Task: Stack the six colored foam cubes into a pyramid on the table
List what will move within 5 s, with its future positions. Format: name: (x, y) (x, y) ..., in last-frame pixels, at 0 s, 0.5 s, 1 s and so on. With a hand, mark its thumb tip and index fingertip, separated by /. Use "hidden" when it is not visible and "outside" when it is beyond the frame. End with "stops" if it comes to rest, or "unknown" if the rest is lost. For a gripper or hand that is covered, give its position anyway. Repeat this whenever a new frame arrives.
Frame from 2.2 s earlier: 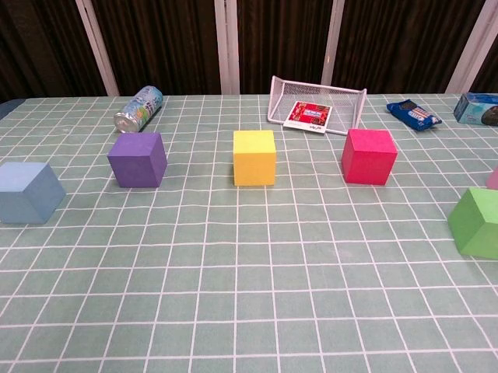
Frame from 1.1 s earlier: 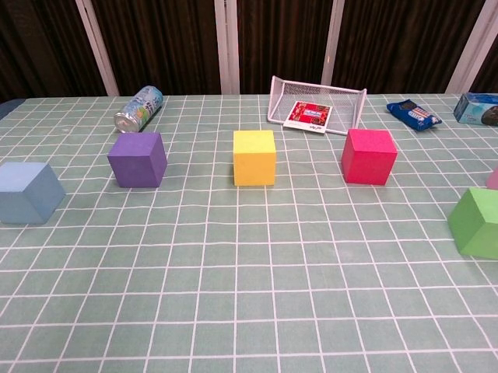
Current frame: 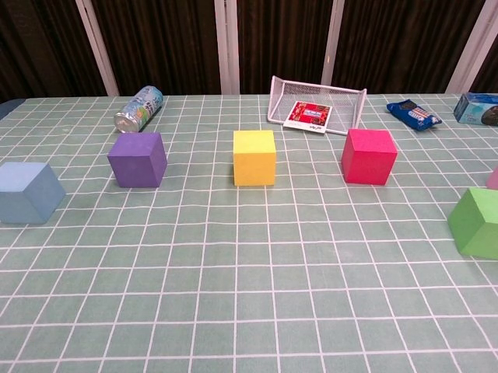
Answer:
purple foam cube: (138, 159) (138, 159) (138, 159) (138, 159) (142, 158) (161, 151) (186, 145) (193, 152) (202, 159) (210, 159) (212, 159)
left hand: outside (44, 120)/(72, 47) (91, 143)/(117, 81) (113, 159)/(139, 101) (128, 167)/(155, 113) (153, 157)/(175, 104) (178, 150)/(196, 98) (187, 157)/(204, 107) (197, 164)/(214, 114) (205, 165)/(223, 114) (208, 165)/(225, 113)

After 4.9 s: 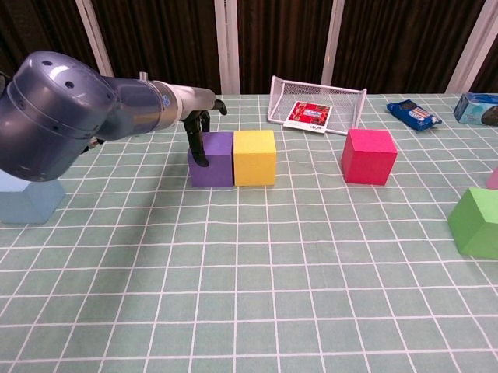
left hand: (207, 165)/(225, 113) (210, 165)/(225, 113) (213, 166)/(227, 113) (216, 170)/(229, 116) (210, 168)/(226, 111) (200, 158)/(219, 99) (139, 123)/(154, 37) (19, 109)/(0, 23) outside outside outside
right hand: outside outside outside outside outside outside outside outside (470, 138)/(444, 64) (393, 163)/(372, 105) (383, 168)/(367, 116)

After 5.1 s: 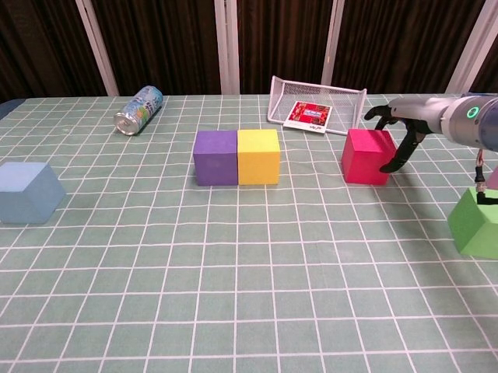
red foam cube: (368, 156) (369, 157) (364, 154) (348, 147) (330, 148) (315, 152) (307, 152) (304, 152) (303, 154) stops
right hand: (381, 169)/(366, 118) (378, 167)/(365, 123) (372, 160)/(363, 126) (357, 153)/(346, 119) (340, 152)/(325, 120) (325, 157)/(309, 125) (315, 156)/(300, 125) (312, 156)/(297, 125) (311, 159)/(297, 127) (308, 160)/(295, 128) (307, 161)/(293, 128)

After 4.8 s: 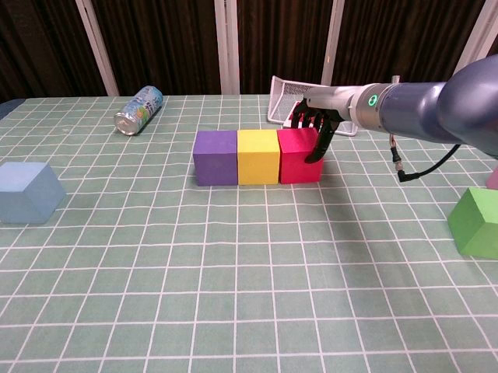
right hand: (307, 160)/(293, 128) (307, 162)/(291, 123) (311, 161)/(292, 110) (336, 164)/(316, 109) (369, 180)/(346, 124) (369, 196)/(345, 140) (362, 202)/(337, 147) (355, 205)/(329, 149) (351, 210)/(325, 154) (350, 211)/(324, 155) (356, 206)/(330, 149)

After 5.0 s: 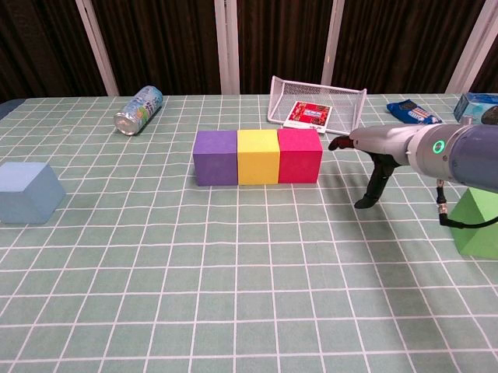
purple foam cube: (216, 158) (216, 158) (216, 158) (212, 158) (205, 159) stops
yellow foam cube: (258, 157) (258, 157) (258, 157) (254, 157) (246, 158) stops
red foam cube: (300, 155) (300, 155) (300, 155) (295, 156) (288, 157) stops
right hand: (356, 206)/(330, 149) (374, 194)/(348, 136) (353, 194)/(329, 138) (340, 197)/(317, 141) (345, 188)/(322, 130) (381, 155)/(363, 85) outside outside outside (496, 221)/(492, 156) (496, 228)/(483, 164)

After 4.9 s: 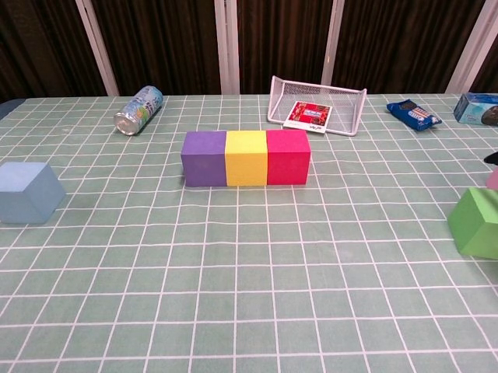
green foam cube: (486, 223) (486, 223) (488, 225) (483, 226) (463, 176) (443, 142) (422, 119) (369, 93) (329, 95) (294, 99) (277, 103)
right hand: (496, 225)/(485, 161) (496, 236)/(480, 173) (496, 242)/(480, 183) (496, 244)/(474, 183) (477, 191)/(449, 131) (456, 155)/(425, 97) (434, 132)/(402, 76) (379, 103)/(347, 51) (335, 102)/(312, 55) (298, 104)/(281, 61) (281, 108)/(265, 68)

